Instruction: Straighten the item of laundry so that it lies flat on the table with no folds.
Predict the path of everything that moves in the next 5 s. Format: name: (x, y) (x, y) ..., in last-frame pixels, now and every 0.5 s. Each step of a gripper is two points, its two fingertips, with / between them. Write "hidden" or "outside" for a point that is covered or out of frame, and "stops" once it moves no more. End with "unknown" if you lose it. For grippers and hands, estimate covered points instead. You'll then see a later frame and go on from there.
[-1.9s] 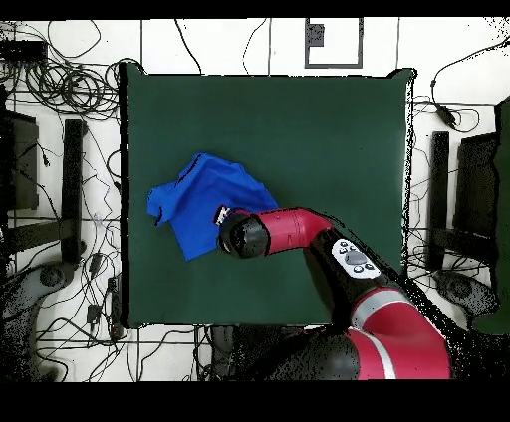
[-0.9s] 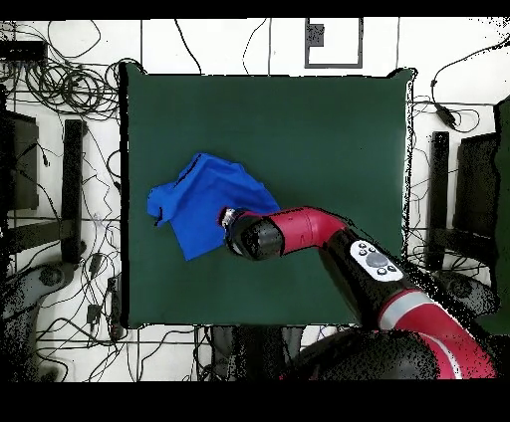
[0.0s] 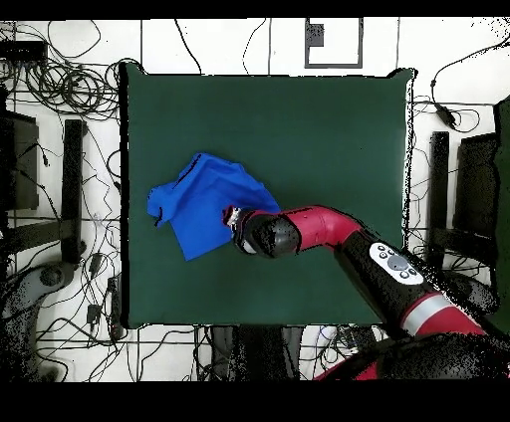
blue T-shirt: (211, 204) (211, 204) (211, 204) (211, 204) (215, 204) (227, 206) (235, 207) (236, 207) (239, 207) (249, 208) (265, 208)
gripper: (227, 210)/(240, 216) (228, 210)/(240, 216) (228, 210)/(240, 216) (229, 211)/(241, 216) (240, 212)/(253, 216) (273, 209)/(286, 213) (283, 207)/(296, 211) (284, 207)/(296, 211) (285, 207)/(298, 211) (300, 207)/(313, 210) (317, 203)/(331, 206)

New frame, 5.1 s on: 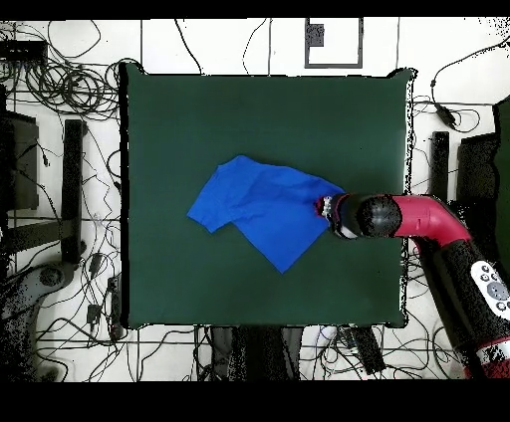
gripper: (319, 202)/(333, 205) (324, 197)/(338, 201) (328, 195)/(341, 199) (330, 195)/(344, 198) (338, 196)/(353, 199) (327, 199)/(342, 201) (296, 208)/(312, 209) (290, 214)/(305, 215) (292, 220)/(306, 221) (280, 225)/(295, 224) (281, 224)/(295, 224)

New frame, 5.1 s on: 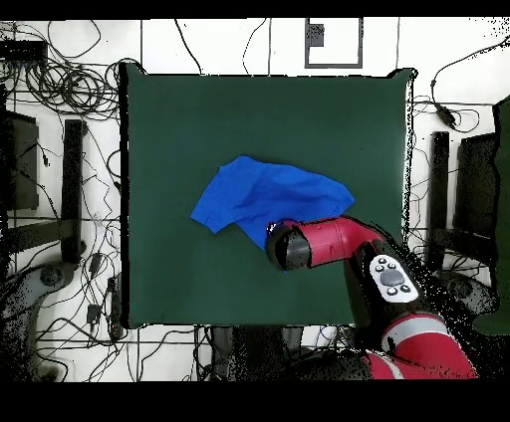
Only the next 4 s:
blue T-shirt: (272, 207) (272, 207) (272, 207) (272, 207) (271, 208) (271, 212) (270, 222) (270, 232) (269, 236)
gripper: (281, 224)/(295, 224) (280, 224)/(295, 223) (280, 225)/(295, 223) (280, 226)/(295, 225) (279, 229)/(294, 228) (278, 235)/(292, 234) (275, 255)/(289, 255) (274, 266)/(288, 266) (273, 268)/(288, 268)

